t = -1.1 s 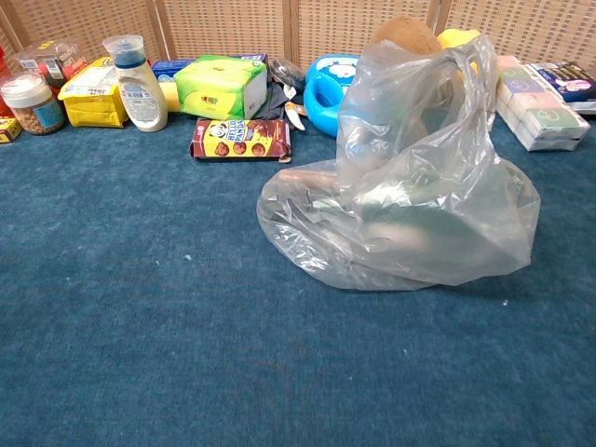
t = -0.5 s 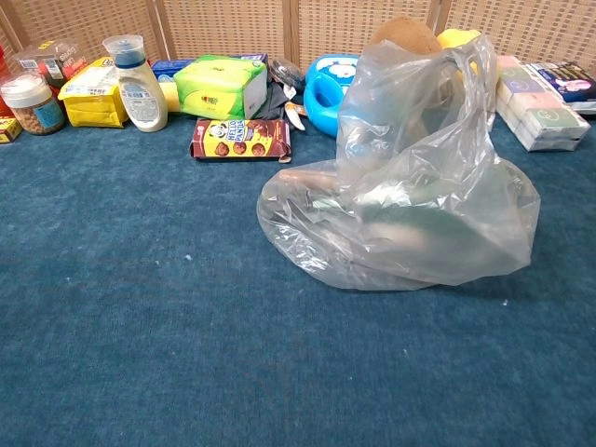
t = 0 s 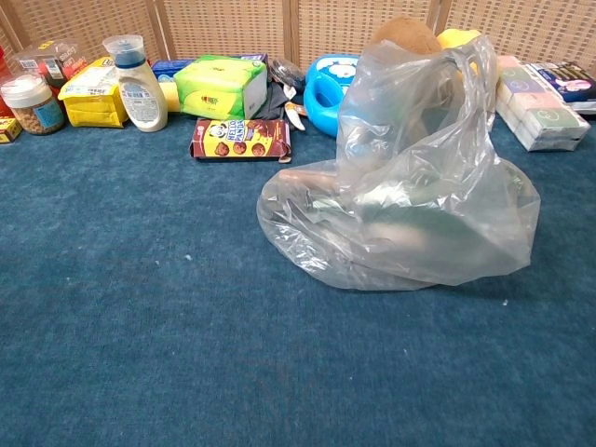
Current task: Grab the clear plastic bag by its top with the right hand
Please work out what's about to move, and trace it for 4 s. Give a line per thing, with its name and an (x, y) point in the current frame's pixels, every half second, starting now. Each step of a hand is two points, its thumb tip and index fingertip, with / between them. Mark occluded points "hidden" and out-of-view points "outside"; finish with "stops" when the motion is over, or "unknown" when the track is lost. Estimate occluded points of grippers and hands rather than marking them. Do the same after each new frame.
clear plastic bag with groceries: (410, 184) (410, 184) (410, 184) (408, 184) (406, 184) (402, 183) (392, 182) (393, 160) (394, 133)
right robot hand: outside outside (594, 50)/(527, 97) (532, 41)/(469, 94) (463, 32)/(409, 93) (474, 0)/(367, 57) (473, 0)/(322, 30) (461, 0)/(312, 0) outside

